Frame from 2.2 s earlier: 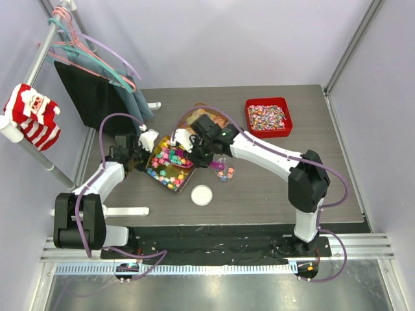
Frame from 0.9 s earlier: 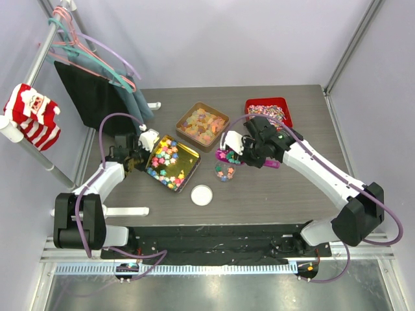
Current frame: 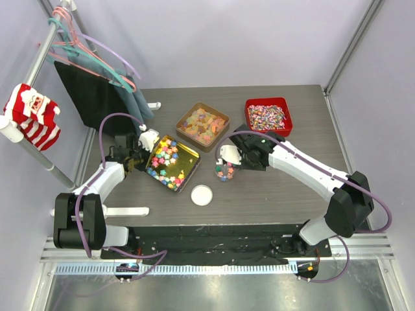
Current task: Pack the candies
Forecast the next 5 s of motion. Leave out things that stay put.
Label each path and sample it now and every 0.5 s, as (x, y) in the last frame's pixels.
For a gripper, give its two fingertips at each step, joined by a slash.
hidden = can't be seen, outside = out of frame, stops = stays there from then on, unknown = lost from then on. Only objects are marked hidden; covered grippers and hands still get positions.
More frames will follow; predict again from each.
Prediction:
magenta plastic scoop: (243, 165) hidden hidden hidden hidden hidden hidden hidden hidden (206, 138) hidden
robot's right gripper: (260, 165)/(261, 160) (260, 164)/(260, 159) (258, 160)/(257, 155) (243, 149)/(244, 143) (232, 156)/(232, 151) (229, 160)/(229, 154) (228, 167)/(228, 162) (221, 164)/(222, 158) (227, 151)/(228, 145) (206, 146)/(207, 139) (195, 161)/(195, 155)

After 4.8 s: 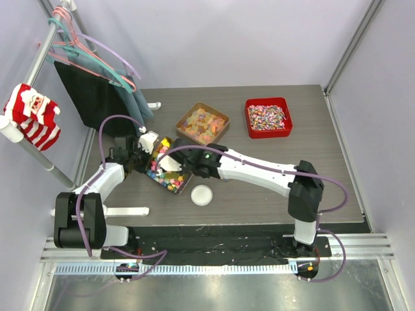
magenta plastic scoop: hidden hidden hidden hidden (174, 170) (183, 163) (190, 162) (212, 151) (239, 160) (245, 166) (241, 165)
robot's right gripper: (198, 160)/(198, 154) (190, 162)/(189, 156) (186, 172)/(186, 166) (182, 175)/(181, 169) (176, 176)/(176, 171) (184, 171)/(185, 165) (196, 165)/(198, 160) (218, 156)/(220, 150) (246, 165)/(247, 159) (259, 170)/(260, 164) (259, 164)/(259, 159)

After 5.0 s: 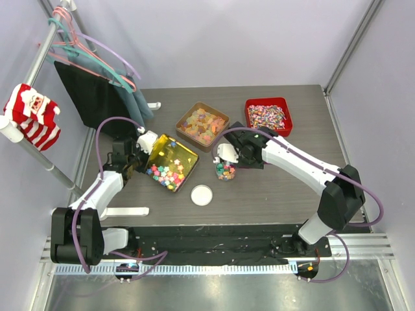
gold tin of star candies: (172, 163) (172, 163) (172, 163) (172, 163) (172, 163) (171, 164) (171, 162) (170, 158) (170, 156) stops
magenta plastic scoop: (241, 165) hidden hidden hidden hidden (294, 149) (304, 148) (309, 146) (310, 144) (310, 140) (311, 138)
robot's left gripper: (148, 161)/(149, 161) (148, 160)/(149, 160) (148, 160)/(149, 160) (148, 160)/(149, 160) (149, 161)/(149, 161) (149, 163)/(149, 163) (149, 160)/(149, 161) (149, 157)/(149, 157) (149, 154)/(150, 154) (145, 152)/(153, 156) (146, 126)/(162, 139)
robot's right gripper: (259, 164)/(259, 159) (260, 164)/(259, 158) (257, 160)/(257, 154) (252, 159)/(252, 153) (261, 155)/(263, 150) (293, 155)/(297, 151) (308, 154)/(313, 152) (310, 151)/(315, 149) (309, 146)/(314, 145) (304, 147)/(315, 144) (306, 131)/(325, 126)

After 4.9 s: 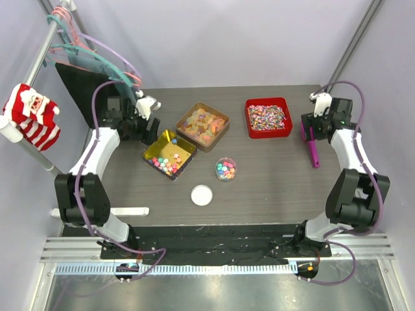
robot's left gripper: (143, 130)/(158, 139) (186, 165)/(190, 188) (197, 182)/(196, 200) (200, 183)/(198, 199) (203, 189)/(202, 196) (205, 189)/(203, 201) (207, 188)/(205, 205) (207, 190)/(204, 203) (208, 186)/(206, 199) (205, 193)/(203, 204) (204, 192)/(202, 205)
robot's right gripper: (306, 135)/(323, 131) (284, 134)/(301, 125) (266, 156)/(280, 146) (265, 161)/(279, 151) (263, 164)/(277, 154) stops

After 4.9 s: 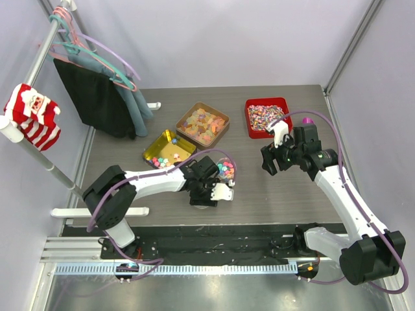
round white-lined jar lid: (202, 198) (202, 198) (202, 198) (202, 198) hidden hidden hidden (222, 171) stops
robot's left gripper: (204, 192)/(202, 205) (205, 189)/(202, 207) (204, 181)/(203, 201) (202, 190)/(200, 206) (201, 202)/(199, 213) (201, 206)/(201, 206) (206, 181)/(206, 181) (216, 182)/(216, 182) (219, 180)/(219, 180) (219, 177)/(218, 179) (207, 165)/(206, 183)
robot's right gripper: (263, 166)/(277, 156) (263, 166)/(277, 156) (263, 166)/(277, 155) (263, 166)/(277, 155) (263, 166)/(277, 155) (263, 166)/(277, 155) (262, 167)/(274, 148) (245, 178)/(246, 153) (230, 180)/(227, 161) (229, 175)/(228, 172) (229, 171)/(229, 168)

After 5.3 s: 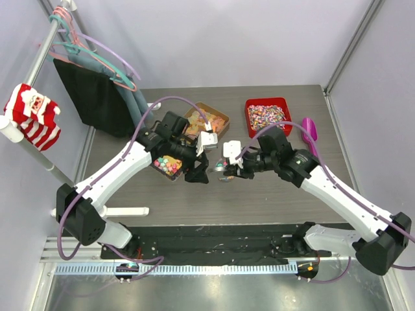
round white-lined jar lid: (220, 168) (217, 167) (216, 163) (215, 159) (208, 141) (206, 142) hidden hidden hidden (224, 136) (228, 135)
robot's left gripper: (208, 164)/(209, 182) (212, 165)/(213, 176) (213, 172)/(213, 174) (214, 162)/(215, 164) (212, 145)/(212, 145) (213, 145)/(214, 145) (214, 147)/(215, 147) (214, 147)/(215, 147) (204, 129)/(209, 133) (192, 146)/(201, 156) (205, 158)/(213, 175)
robot's right gripper: (224, 172)/(224, 169) (219, 172)/(219, 169) (217, 169)/(217, 165) (227, 166)/(230, 140) (221, 163)/(225, 138) (212, 155)/(219, 130) (209, 157)/(216, 132) (209, 154)/(215, 133) (211, 154)/(216, 133) (228, 140)/(237, 120) (227, 145)/(235, 126)

